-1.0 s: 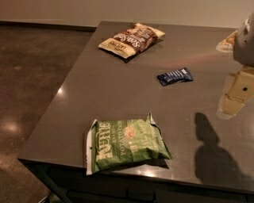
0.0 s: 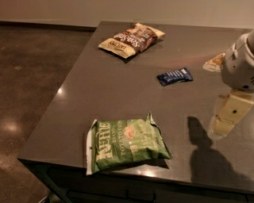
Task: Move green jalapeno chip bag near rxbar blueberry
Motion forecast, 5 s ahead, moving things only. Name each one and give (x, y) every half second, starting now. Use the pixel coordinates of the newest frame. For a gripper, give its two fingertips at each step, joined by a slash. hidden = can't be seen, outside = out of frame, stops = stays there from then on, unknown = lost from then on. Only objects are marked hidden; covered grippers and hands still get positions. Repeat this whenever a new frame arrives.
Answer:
green jalapeno chip bag: (125, 144) (125, 144) (125, 144) (125, 144) (125, 144) (122, 144) (114, 144) (124, 137) (138, 123) (157, 103) (173, 97)
robot gripper: (205, 67)/(214, 136) (192, 82)/(203, 150) (179, 97)/(192, 164) (167, 107)/(181, 172) (158, 106)/(171, 170) (151, 109)/(161, 162) (148, 120)/(151, 139) (155, 109)/(156, 119) (163, 92)/(164, 99) (180, 74)/(182, 80) (196, 68)/(198, 75)

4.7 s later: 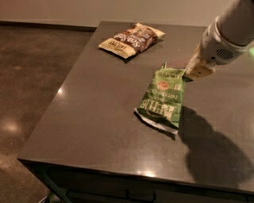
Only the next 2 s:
green jalapeno chip bag: (162, 99) (178, 96) (185, 95) (182, 97) (173, 102)
robot gripper: (185, 70)/(187, 77) (202, 67)/(204, 74) (208, 68)/(210, 74) (209, 67)/(209, 79) (208, 59)/(203, 92)

